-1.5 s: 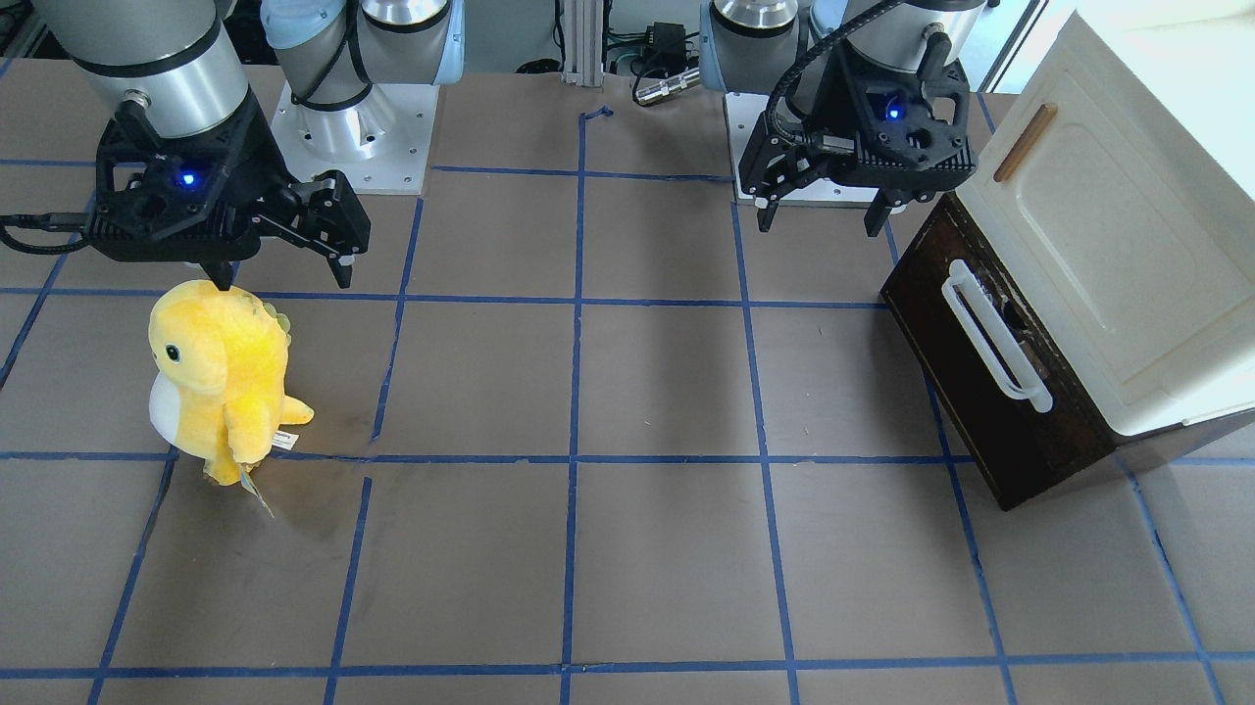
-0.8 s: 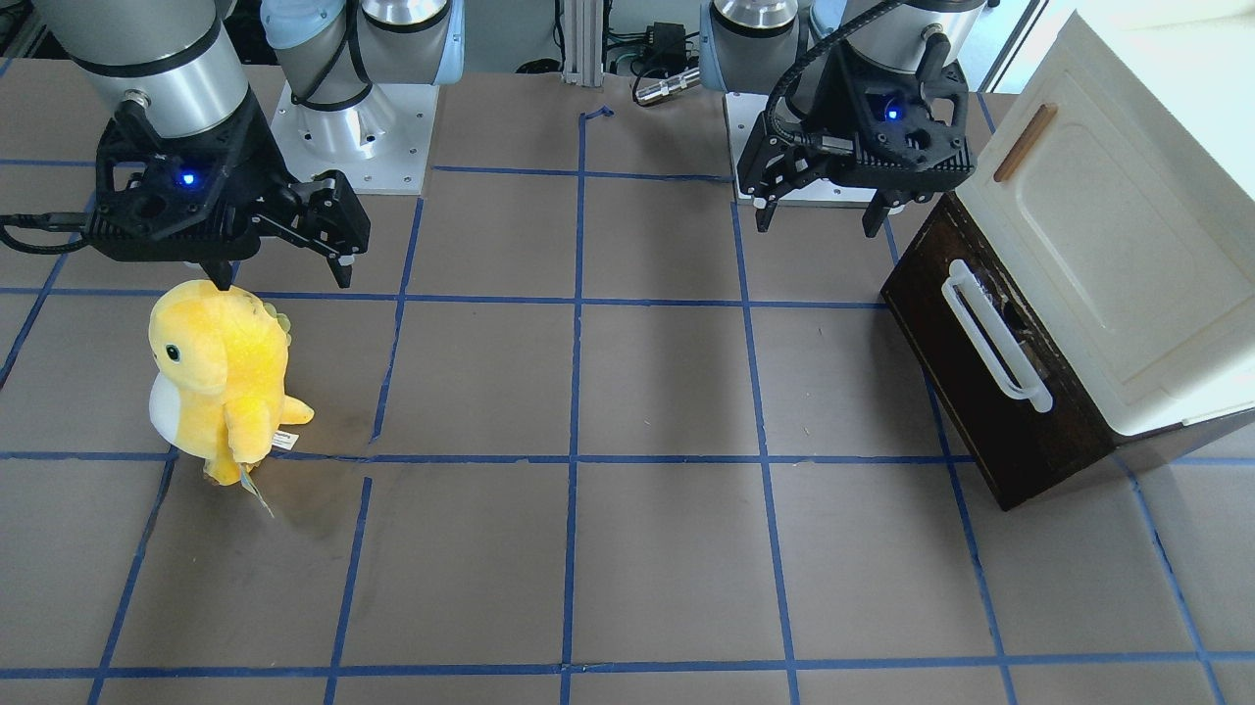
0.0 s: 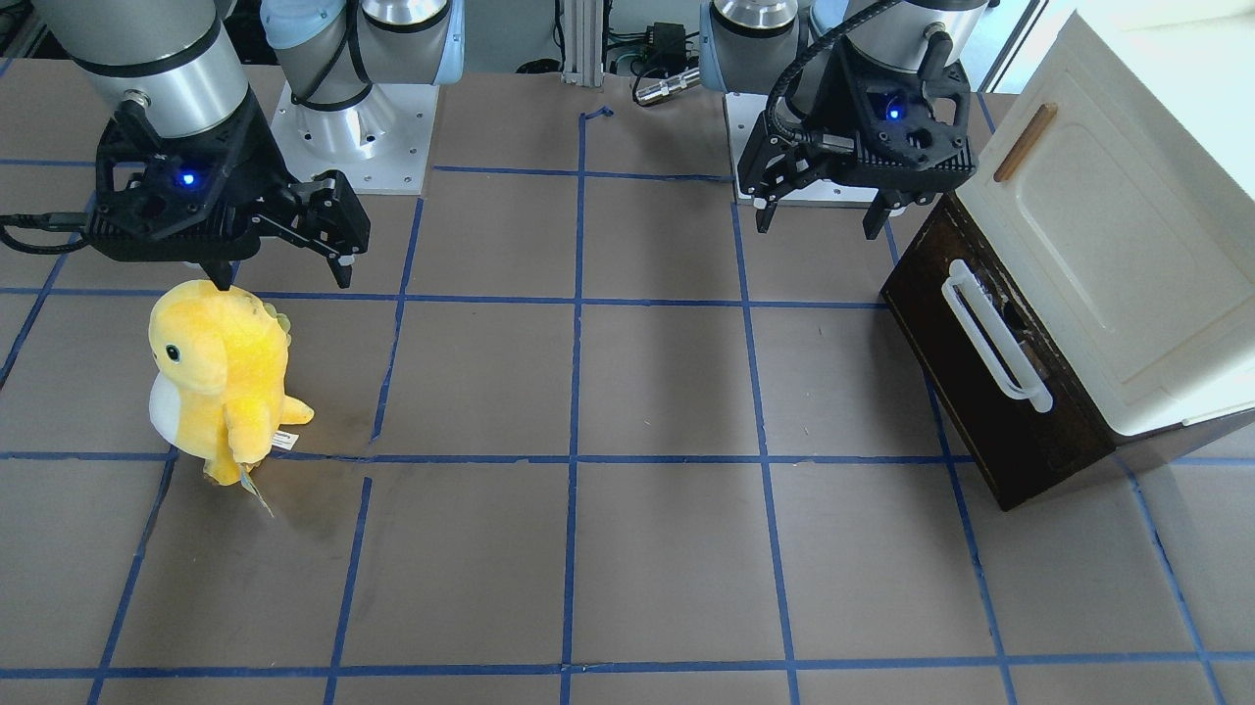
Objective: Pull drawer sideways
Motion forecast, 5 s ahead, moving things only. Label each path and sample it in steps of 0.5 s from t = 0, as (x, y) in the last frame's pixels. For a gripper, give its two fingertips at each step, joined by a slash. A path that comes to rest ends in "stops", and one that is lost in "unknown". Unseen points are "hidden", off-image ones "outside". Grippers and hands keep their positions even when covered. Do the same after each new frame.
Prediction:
robot's left gripper: (861, 232)/(763, 228) (863, 243)/(765, 238) (845, 282)/(754, 281) (864, 300)/(784, 309) (917, 291)/(845, 310) (974, 308)/(911, 326) (983, 332)/(927, 353) (996, 337)/(945, 358) (1013, 328)/(963, 348) (1006, 331)/(981, 342) (998, 338)/(985, 344)

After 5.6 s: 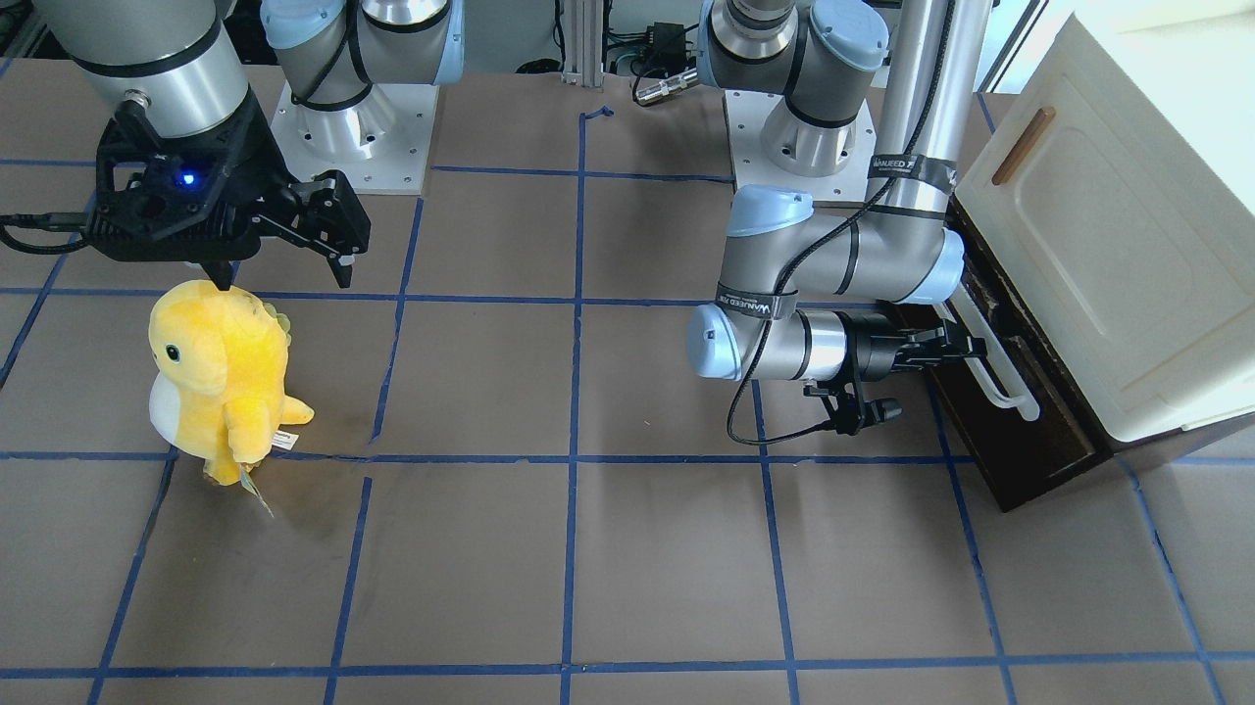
dark brown drawer with white handle: (1075, 331) (1064, 333) (1053, 335) (1041, 337) (1028, 340) (1016, 343) (1009, 345) (1002, 346) (992, 348) stops
robot's left gripper: (985, 347)/(972, 352) (973, 350)/(961, 355) (961, 352)/(949, 358) (948, 354)/(936, 359) (935, 355)/(923, 360) (922, 358)/(911, 363) (915, 358)/(903, 364) (908, 360)/(897, 365) (914, 353)/(881, 368) (882, 336)/(821, 362) (840, 307)/(756, 327)

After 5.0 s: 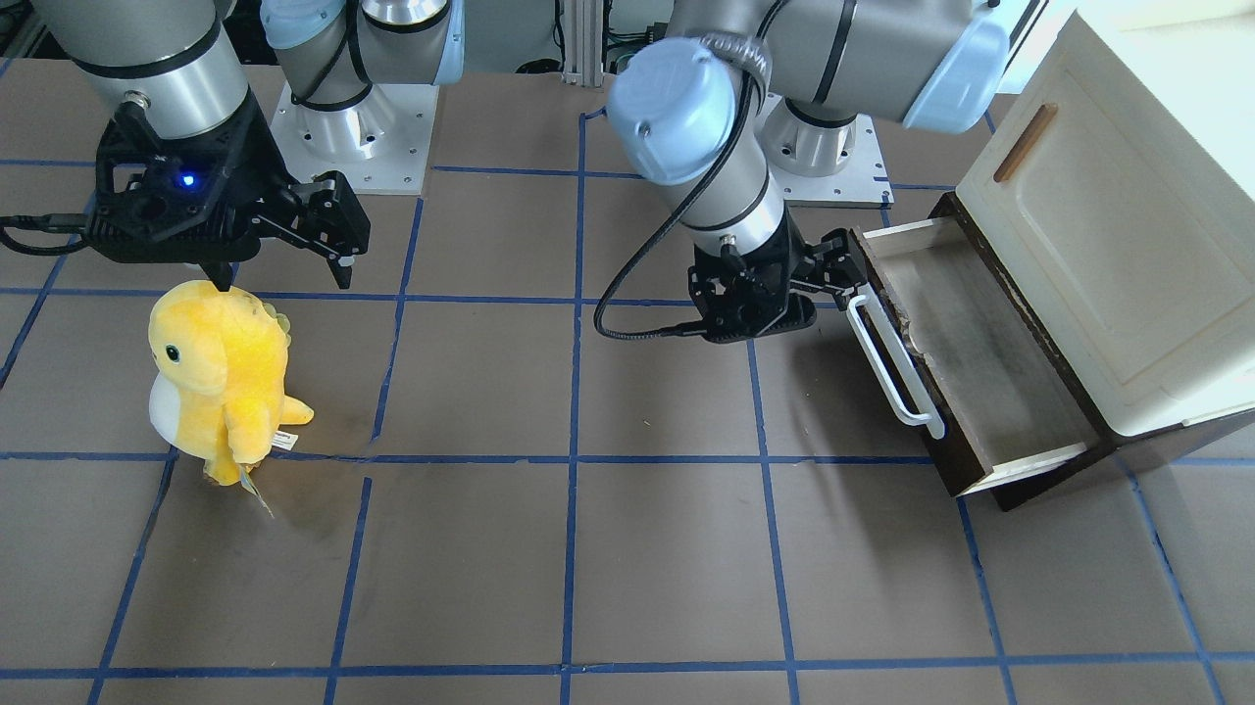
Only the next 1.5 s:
robot's left gripper: (839, 303)/(754, 323) (831, 249)/(737, 257) (872, 228)/(779, 226) (871, 228)/(778, 224)

